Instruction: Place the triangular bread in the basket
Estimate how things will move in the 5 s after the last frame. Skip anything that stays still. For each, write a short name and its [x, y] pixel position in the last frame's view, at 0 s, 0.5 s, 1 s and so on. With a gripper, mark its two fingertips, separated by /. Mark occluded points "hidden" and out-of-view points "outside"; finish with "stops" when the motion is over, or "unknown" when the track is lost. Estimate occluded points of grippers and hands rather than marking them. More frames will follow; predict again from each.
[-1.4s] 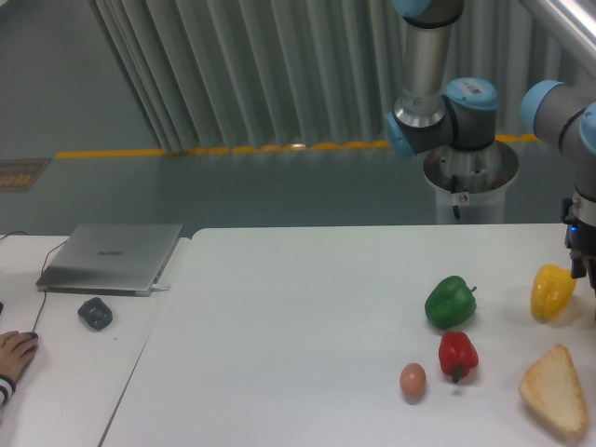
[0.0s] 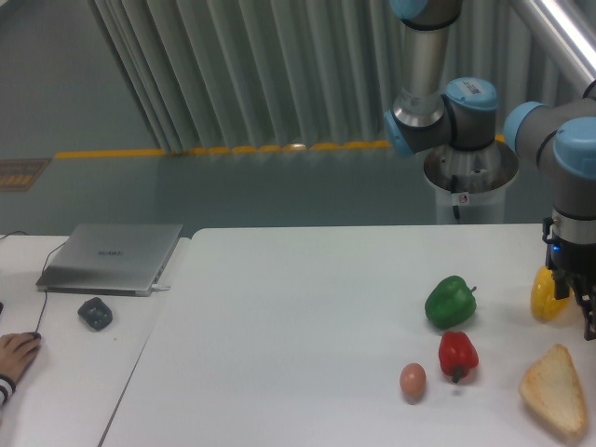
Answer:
triangular bread: [555, 392] [555, 392] [555, 392] [555, 392] [555, 392] [555, 392] [555, 389] [554, 380] [573, 357] [585, 342] hidden
gripper: [592, 332]/[562, 296] [577, 337]/[541, 303] [544, 352]/[502, 321] [585, 361]/[532, 336] outside/[546, 345] [591, 371]/[537, 347] [574, 369]/[548, 356] [560, 353]/[560, 353] [576, 332]/[576, 332] outside outside

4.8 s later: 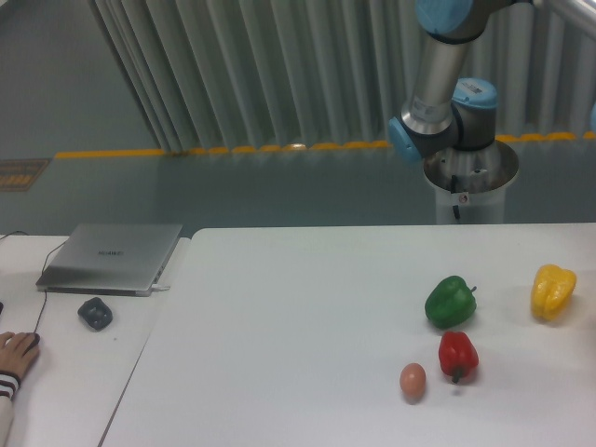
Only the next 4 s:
gripper: outside outside outside outside outside outside outside outside/[584, 274] outside/[580, 274]

